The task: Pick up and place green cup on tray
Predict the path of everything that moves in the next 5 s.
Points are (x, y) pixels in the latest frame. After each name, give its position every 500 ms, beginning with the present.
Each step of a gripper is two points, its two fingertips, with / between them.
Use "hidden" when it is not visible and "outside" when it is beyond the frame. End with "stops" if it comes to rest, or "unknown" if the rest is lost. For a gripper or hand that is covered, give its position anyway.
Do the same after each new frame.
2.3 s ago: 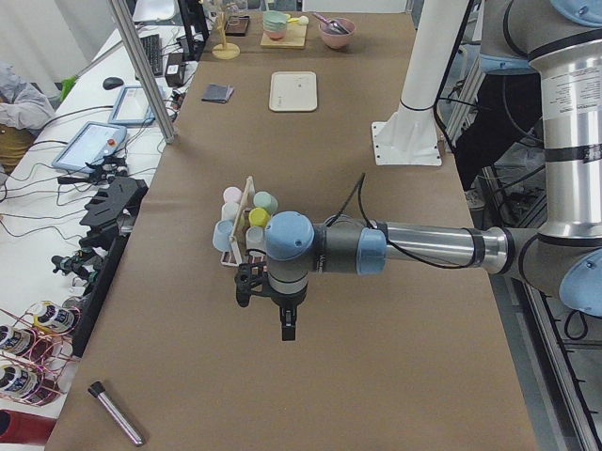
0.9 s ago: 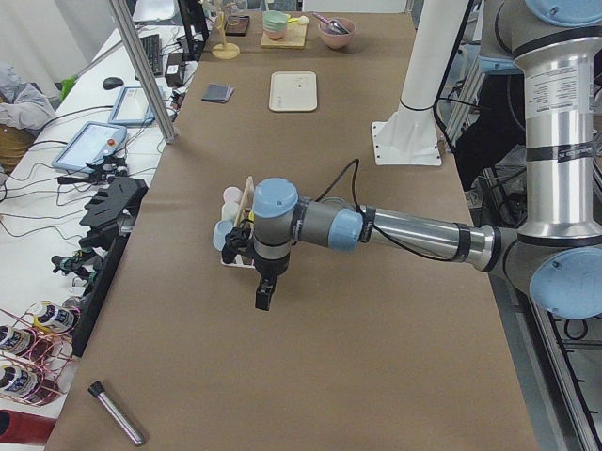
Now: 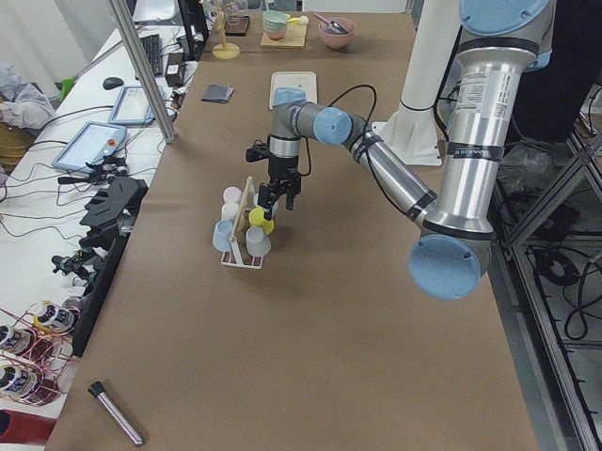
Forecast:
cream tray: (293, 91) (293, 91) (293, 91) (293, 91) (293, 91) (293, 91) (291, 91) (283, 89) (275, 87) (277, 103) (285, 124)
robot's left gripper: (269, 220)/(289, 211) (287, 195)/(311, 197) (277, 183)/(303, 194) (257, 176)/(281, 190) (254, 170)/(279, 183) (258, 168)/(281, 181) (262, 170)/(282, 184) (267, 183)/(287, 195) (268, 187)/(287, 199) (266, 186)/(284, 198) (266, 189)/(284, 202)
robot's right gripper: (301, 6)/outside (293, 26)/(297, 20) (297, 53)/(298, 46) (301, 67)/(300, 59) (295, 74)/(294, 66) (294, 75)/(294, 71) (294, 74)/(294, 73) (290, 70)/(290, 69) (279, 67)/(279, 67) (277, 82)/(277, 82) (285, 104)/(285, 104)

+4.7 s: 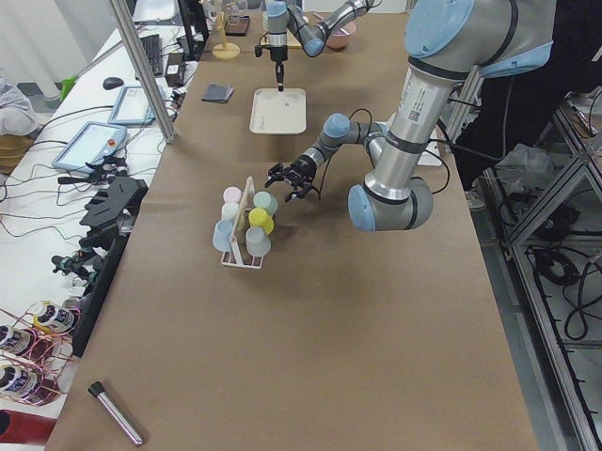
pale green cup: (265, 203) (265, 203) (265, 203) (265, 203) (265, 203) (264, 203) (265, 200) (267, 197) (268, 193) (282, 183) (300, 171)
cream tray: (278, 111) (285, 127) (284, 132) (283, 137) stops
robot's left gripper: (266, 187)/(285, 200) (264, 189)/(282, 203) (256, 189)/(273, 204) (253, 191)/(269, 207) (251, 196)/(268, 212) (251, 197)/(267, 214) (251, 199)/(267, 214) (252, 201)/(265, 213) (254, 191)/(267, 202) (266, 177)/(282, 189) (291, 174)/(308, 185)
robot's right gripper: (281, 92)/(281, 91) (285, 109)/(285, 109) (283, 115)/(284, 114) (283, 115)/(283, 115) (283, 116)/(283, 115) (283, 116)/(283, 116) (284, 117)/(284, 117) (284, 118)/(284, 117) (281, 116)/(282, 111) (269, 101)/(272, 95) (258, 71)/(262, 66)

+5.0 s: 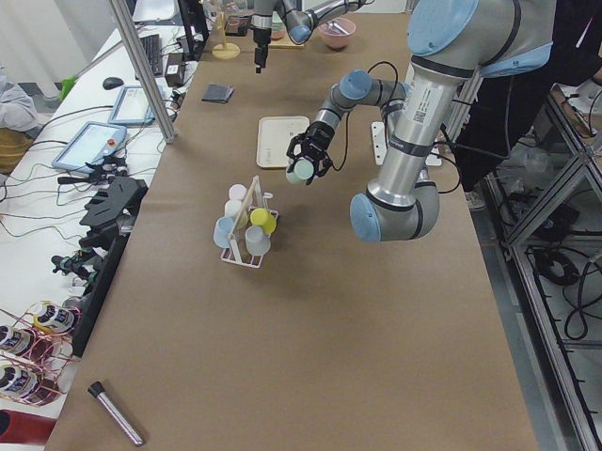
pale green cup: (300, 171) (298, 156) (288, 131) (281, 119) (277, 124) (274, 128) (275, 129) (276, 130) (278, 131) stops
robot's left gripper: (290, 174)/(307, 185) (299, 170)/(308, 173) (290, 149)/(294, 142) (277, 131)/(281, 121) (272, 135)/(276, 126) (270, 142)/(273, 132) (272, 142)/(274, 132) (273, 143)/(274, 133) stops
robot's right gripper: (258, 73)/(263, 68) (258, 41)/(261, 34) (287, 17)/(286, 8) (305, 5)/outside stops

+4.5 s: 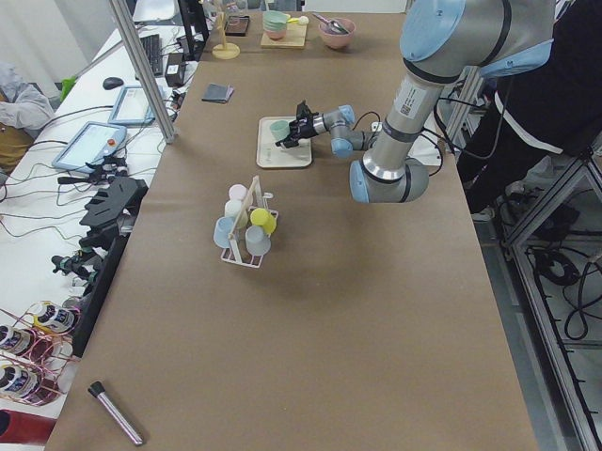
robot's left gripper: (276, 144)/(278, 135) (277, 144)/(279, 134) (279, 144)/(281, 132) (279, 138)/(282, 124) (277, 126)/(283, 113) (269, 117)/(279, 104) (275, 124)/(287, 113) (252, 142)/(268, 132) (227, 196)/(246, 182) (238, 269)/(254, 243) (263, 306)/(274, 274)

